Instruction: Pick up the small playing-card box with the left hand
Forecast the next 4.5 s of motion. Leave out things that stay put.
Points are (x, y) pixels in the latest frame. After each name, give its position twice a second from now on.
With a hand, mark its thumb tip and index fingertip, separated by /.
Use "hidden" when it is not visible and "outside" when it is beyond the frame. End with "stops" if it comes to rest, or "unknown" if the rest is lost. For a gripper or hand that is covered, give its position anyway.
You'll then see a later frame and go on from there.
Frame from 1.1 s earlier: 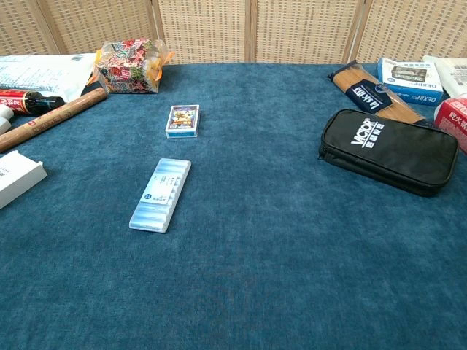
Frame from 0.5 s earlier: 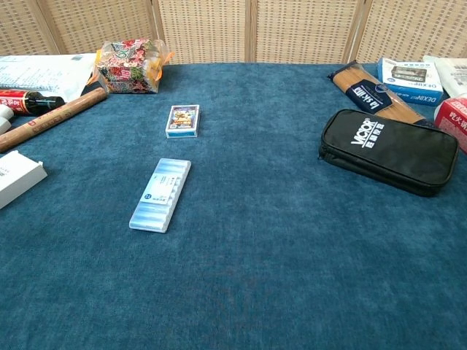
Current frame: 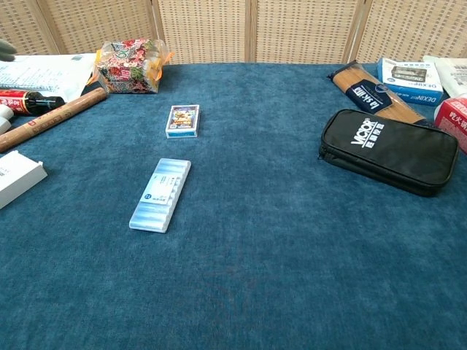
small playing-card box: (183, 121) (183, 121) (183, 121) (183, 121) (183, 121) (183, 121) (183, 121) (183, 121) (182, 112) (166, 45)
five-fingered robot hand: (0, 130)/(16, 50) (63, 132)/(88, 61) (109, 121)/(128, 58) (143, 119)/(156, 63) (162, 122)/(174, 69) (172, 129)/(183, 79) (180, 135)/(192, 84) (184, 139)/(198, 88) (184, 128)/(195, 82) (169, 62)/(178, 25)

